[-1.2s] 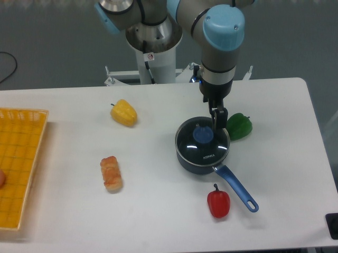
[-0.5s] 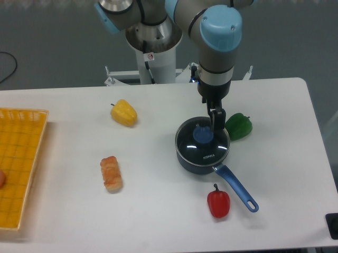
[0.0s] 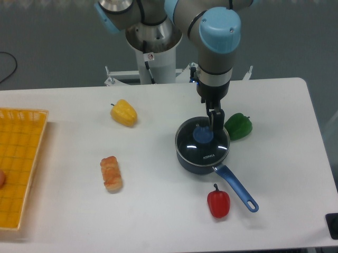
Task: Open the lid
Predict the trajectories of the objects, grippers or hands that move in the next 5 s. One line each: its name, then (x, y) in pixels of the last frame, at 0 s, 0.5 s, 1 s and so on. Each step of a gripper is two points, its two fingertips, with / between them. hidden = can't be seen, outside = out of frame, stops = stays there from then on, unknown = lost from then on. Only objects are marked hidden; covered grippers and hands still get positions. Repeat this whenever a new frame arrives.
gripper: (212, 129)/(205, 103) (216, 126)/(210, 99) (206, 143)/(205, 116) (205, 153)/(204, 126) (204, 151)/(204, 124) (203, 147)/(202, 121) (202, 147)/(202, 123) (202, 145)/(202, 125) (202, 143)/(202, 127) (203, 143)/(202, 129) (205, 141)/(204, 127)

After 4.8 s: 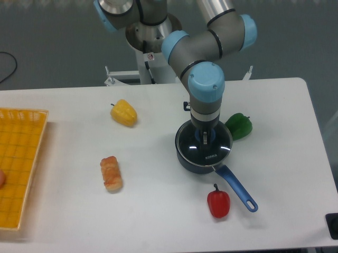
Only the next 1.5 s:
glass pot lid with blue knob: (204, 142) (202, 137) (195, 136) (190, 138)
gripper: (204, 143)/(204, 129) (203, 134)/(202, 119) (194, 136)/(191, 122) (187, 141)/(183, 127)

